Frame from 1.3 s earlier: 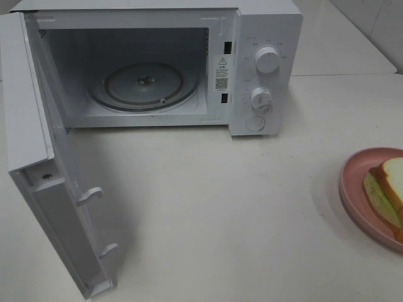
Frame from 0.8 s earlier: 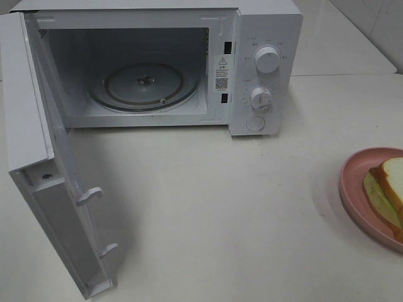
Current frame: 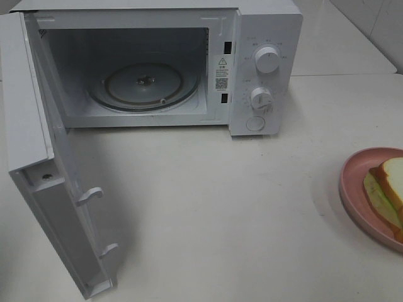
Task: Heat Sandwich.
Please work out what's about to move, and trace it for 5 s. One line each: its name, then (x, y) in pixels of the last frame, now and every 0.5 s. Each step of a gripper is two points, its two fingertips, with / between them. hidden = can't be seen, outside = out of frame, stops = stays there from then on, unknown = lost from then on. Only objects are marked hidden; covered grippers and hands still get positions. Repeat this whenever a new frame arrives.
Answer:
white microwave door: (50, 144) (50, 144) (50, 144) (50, 144) (68, 142) (108, 118) (128, 93) (131, 84) (131, 81) stops
black robot gripper: outside outside outside outside (43, 148)/(37, 109) (94, 129)/(82, 96) (140, 110)/(114, 82) (185, 93)/(150, 70) (217, 89)/(179, 68) (217, 85)/(179, 64) (217, 80)/(179, 59)

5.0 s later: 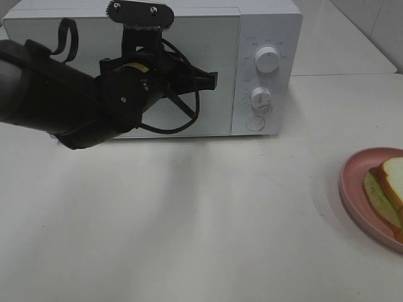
black robot gripper: (217, 80)/(179, 59) (222, 127)/(195, 104) (198, 168)/(188, 145) (115, 179)/(103, 152) (39, 192)/(28, 165) outside outside outside outside outside outside

